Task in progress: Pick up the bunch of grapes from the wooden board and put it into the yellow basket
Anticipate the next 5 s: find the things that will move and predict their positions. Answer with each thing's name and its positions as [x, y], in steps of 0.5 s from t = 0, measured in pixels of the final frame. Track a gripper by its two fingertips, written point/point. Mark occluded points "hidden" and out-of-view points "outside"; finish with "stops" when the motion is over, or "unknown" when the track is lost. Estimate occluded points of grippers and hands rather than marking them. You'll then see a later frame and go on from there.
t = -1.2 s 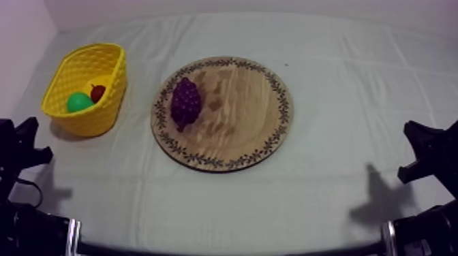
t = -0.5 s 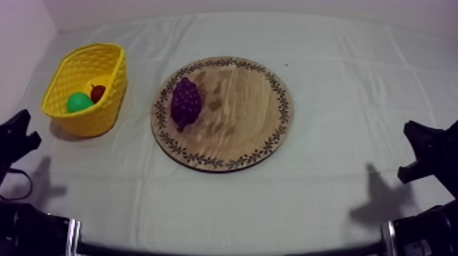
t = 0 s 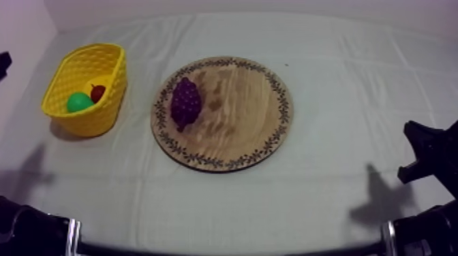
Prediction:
purple bunch of grapes: [185, 104] [185, 104] [185, 104] [185, 104] [185, 104] [185, 104] [185, 104] [185, 104] [184, 104] [183, 104] [163, 94]
robot's left gripper: [12, 62]/[12, 62] outside outside [171, 37]/[171, 37] [165, 44]/[186, 45] [144, 50]/[194, 49] [151, 68]/[198, 69] [162, 84]/[206, 87] [165, 99]/[208, 104] [173, 103]/[201, 109] [164, 85]/[193, 92]

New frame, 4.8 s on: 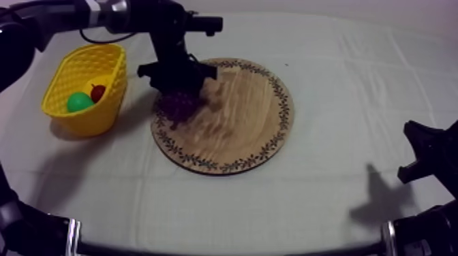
purple bunch of grapes: [181, 101] [137, 84] [84, 44] [83, 55] [81, 66] [97, 72] [99, 78] stops
robot's left gripper: [171, 95]/[199, 101] [134, 80]/[163, 89] [84, 37]/[111, 43] [72, 55]/[98, 57] [75, 71]/[100, 74] [68, 66]/[106, 66] [62, 49]/[90, 45] [47, 32]/[48, 31] [27, 68]/[27, 68] [42, 115]/[42, 115] [40, 120]/[40, 120]

